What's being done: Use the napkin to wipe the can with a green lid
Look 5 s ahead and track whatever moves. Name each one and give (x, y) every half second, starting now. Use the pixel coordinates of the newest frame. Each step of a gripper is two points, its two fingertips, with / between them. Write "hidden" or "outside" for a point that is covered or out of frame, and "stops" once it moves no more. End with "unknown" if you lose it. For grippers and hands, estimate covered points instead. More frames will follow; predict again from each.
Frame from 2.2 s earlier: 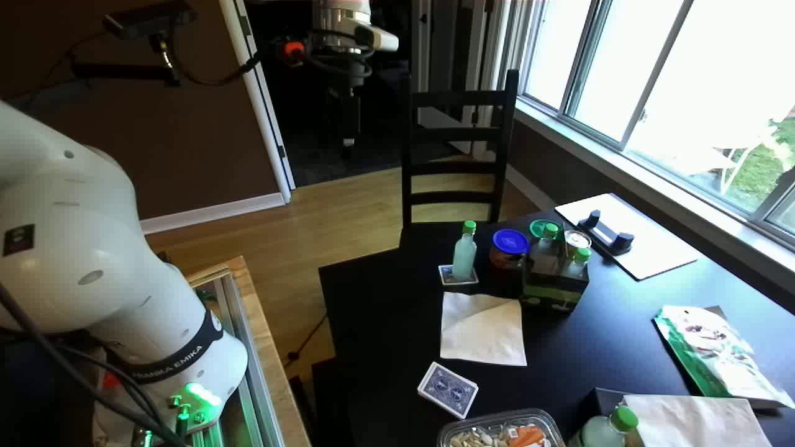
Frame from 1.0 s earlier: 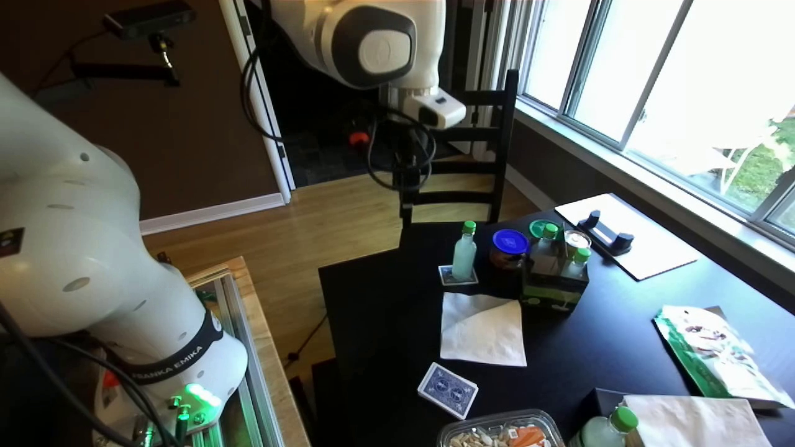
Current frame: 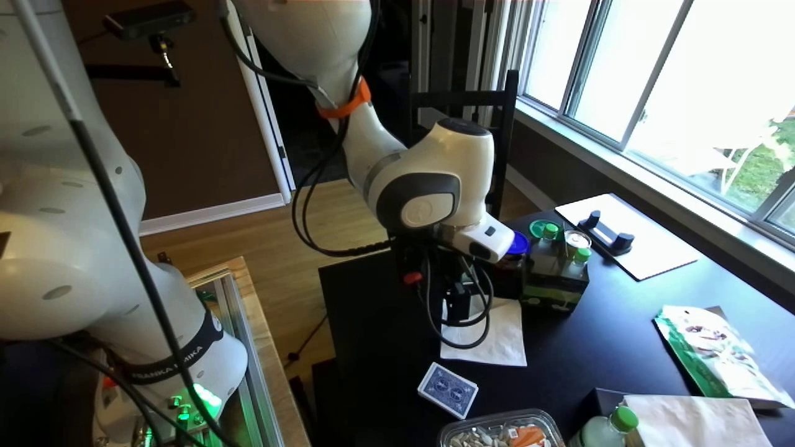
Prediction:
white paper napkin: (482, 329) (482, 329) (482, 329) (482, 329) (482, 329) (485, 328) (488, 327) (488, 314) (493, 261) (496, 210) (496, 192)
gripper: (453, 322)/(440, 287) (459, 317)/(448, 282) (473, 326)/(461, 291) (478, 340)/(465, 305) (489, 343)/(476, 309) (485, 337)/(475, 310) (488, 331)/(483, 317) (485, 324)/(485, 323) (494, 274)/(493, 273) (492, 207)/(492, 206) (490, 202)/(489, 201)

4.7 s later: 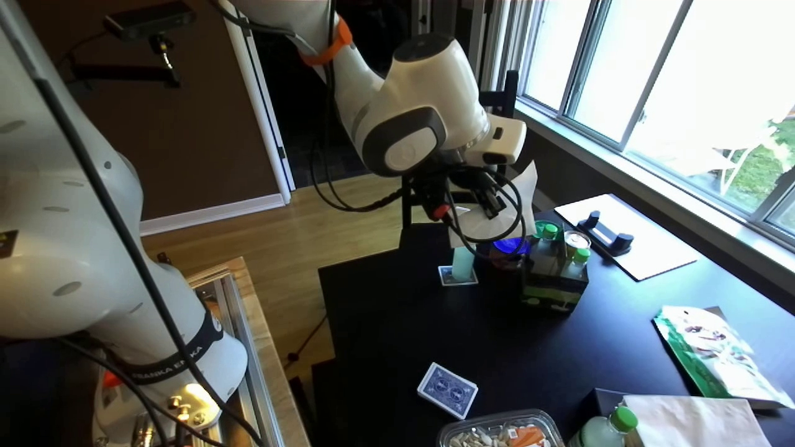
white paper napkin: (496, 211) (496, 175) (509, 175) (527, 198) (539, 211) (543, 216) stops
gripper: (493, 214)/(492, 213) (490, 179)/(490, 178) (507, 177)/(506, 177) (527, 199)/(527, 199) (543, 219)/(543, 219) (544, 228)/(544, 227) (549, 237)/(549, 237) (555, 237)/(554, 236) (535, 225)/(535, 224) (547, 240)/(546, 240) (547, 231)/(547, 231)

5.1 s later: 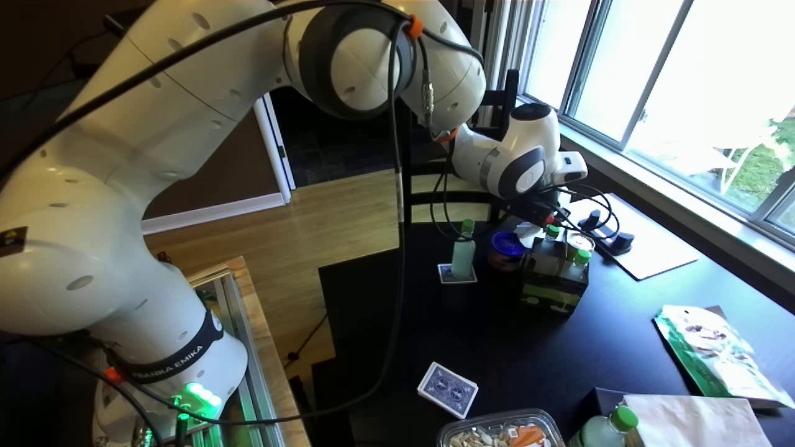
white paper napkin: (544, 216) (536, 215) (537, 217) (538, 218) (526, 212) (532, 220) (538, 207) (497, 207) (477, 273) (491, 311) (504, 319)
can with green lid: hidden hidden hidden hidden (542, 242) hidden (529, 238) stops
gripper: (545, 228)/(545, 228) (533, 223)/(532, 223) (539, 238)/(538, 238) (543, 231)/(542, 230) (525, 219)/(524, 219) (534, 231)/(533, 230) (536, 209)/(535, 208) (495, 209)/(494, 208) (472, 284)/(471, 283) (486, 317)/(486, 316) (508, 313)/(501, 301)

